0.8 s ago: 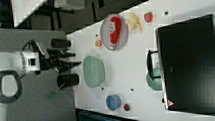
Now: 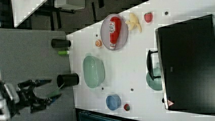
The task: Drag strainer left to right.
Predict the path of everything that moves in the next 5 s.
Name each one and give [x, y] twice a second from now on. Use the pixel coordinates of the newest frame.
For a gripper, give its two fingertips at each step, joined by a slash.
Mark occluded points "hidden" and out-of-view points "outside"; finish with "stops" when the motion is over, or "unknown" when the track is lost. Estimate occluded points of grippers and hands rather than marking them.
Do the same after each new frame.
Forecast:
green oval strainer: [94, 72] [94, 72] [94, 72] [94, 72] [94, 72] [94, 72] [95, 72] [98, 73] [103, 74] [111, 73] [118, 72]
black two-finger gripper: [52, 81]/[61, 95] [63, 78]/[68, 90] [75, 75]/[76, 86] [88, 73]/[89, 84] [95, 71]/[96, 82] [97, 68]/[98, 80] [97, 66]/[99, 78] [101, 66]/[103, 79] [107, 68]/[108, 82] [115, 65]/[116, 80] [123, 64]/[124, 79]

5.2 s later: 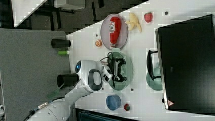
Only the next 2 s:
green oval strainer: [121, 71] [125, 71] [129, 72] stops
black two-finger gripper: [126, 63]/[127, 79] [132, 63]/[133, 79] [131, 64]/[132, 81] [104, 68]/[108, 84] [90, 71]/[96, 86]

